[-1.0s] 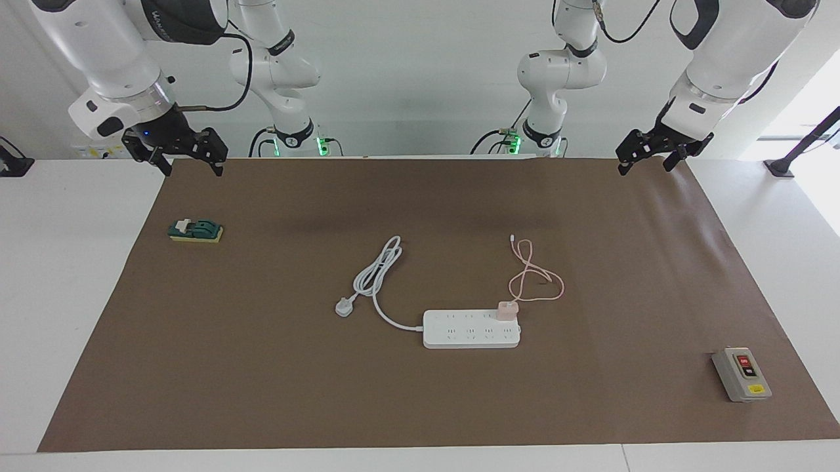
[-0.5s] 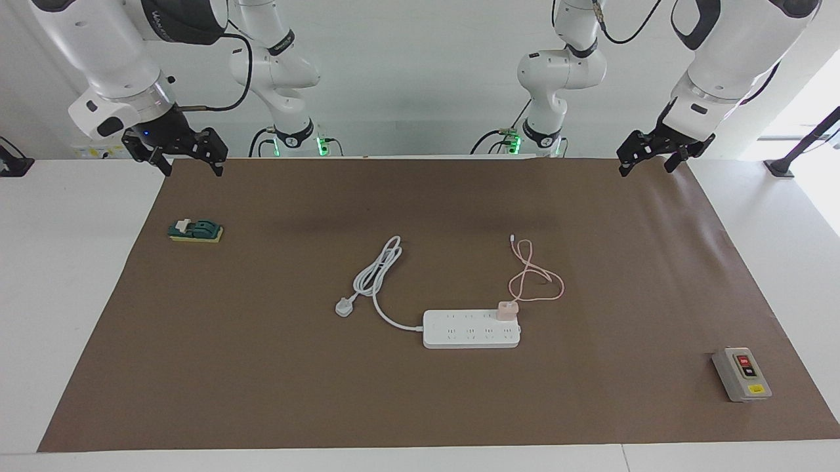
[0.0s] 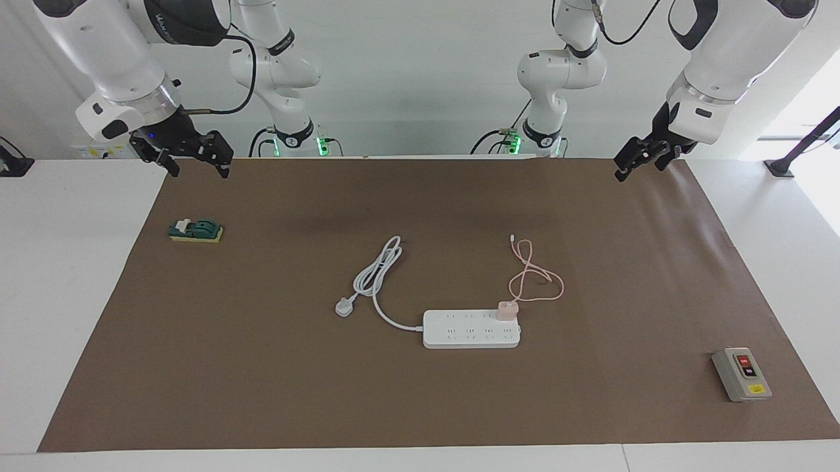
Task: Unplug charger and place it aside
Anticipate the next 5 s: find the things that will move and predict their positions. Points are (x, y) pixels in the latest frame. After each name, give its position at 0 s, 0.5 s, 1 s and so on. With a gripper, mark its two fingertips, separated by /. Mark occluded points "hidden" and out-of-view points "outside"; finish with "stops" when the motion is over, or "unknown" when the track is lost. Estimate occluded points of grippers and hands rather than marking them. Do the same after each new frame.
robot's left gripper: (622, 176)/(659, 166) (587, 212)/(611, 188) (553, 269)/(556, 235) (538, 314)/(530, 278) (543, 331)/(535, 294) (530, 332)/(524, 296) (518, 329)/(513, 293) (515, 329)/(509, 293) (512, 328)/(506, 294) (512, 320)/(507, 287) (512, 321)/(507, 288)
robot's right gripper: (176, 173)/(222, 174) (248, 193)/(281, 203) (321, 226)/(341, 248) (398, 261)/(407, 292) (425, 281)/(427, 316) (437, 304)/(441, 339) (437, 308)/(441, 343) stops

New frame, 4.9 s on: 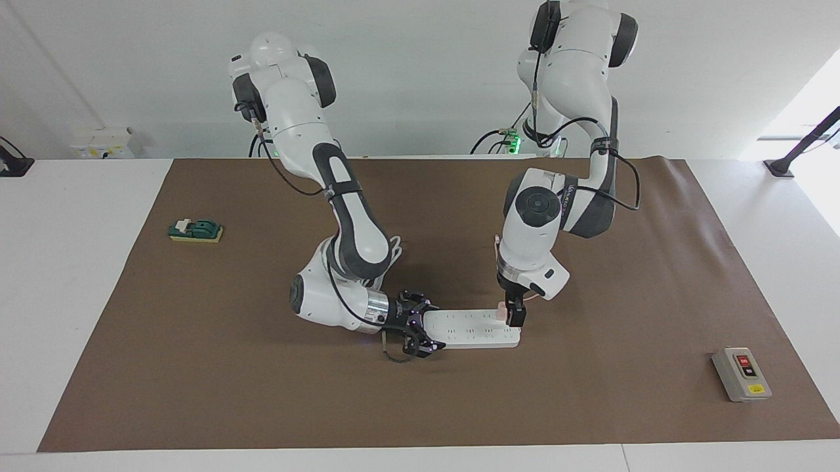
pink charger with cable: (508, 311) (508, 311) (508, 309) (512, 296) (524, 287) (561, 282) (621, 307) stops
robot's left gripper: (513, 321)/(507, 288) (510, 318)/(507, 304) (510, 317)/(507, 305) (518, 297)/(517, 284) (518, 291)/(526, 280) (587, 279)/(600, 275) (648, 273)/(673, 270) (707, 250)/(744, 244) (712, 186)/(750, 180) (644, 179)/(684, 175) (619, 181)/(661, 177)
robot's right gripper: (437, 313)/(442, 345) (437, 313)/(442, 345) (437, 313)/(442, 345) (437, 313)/(442, 345) (437, 313)/(442, 345) (436, 313)/(441, 347) (434, 310)/(438, 346) (391, 281)/(397, 317) (318, 243)/(334, 273) (218, 218)/(254, 228) (162, 196)/(209, 195)

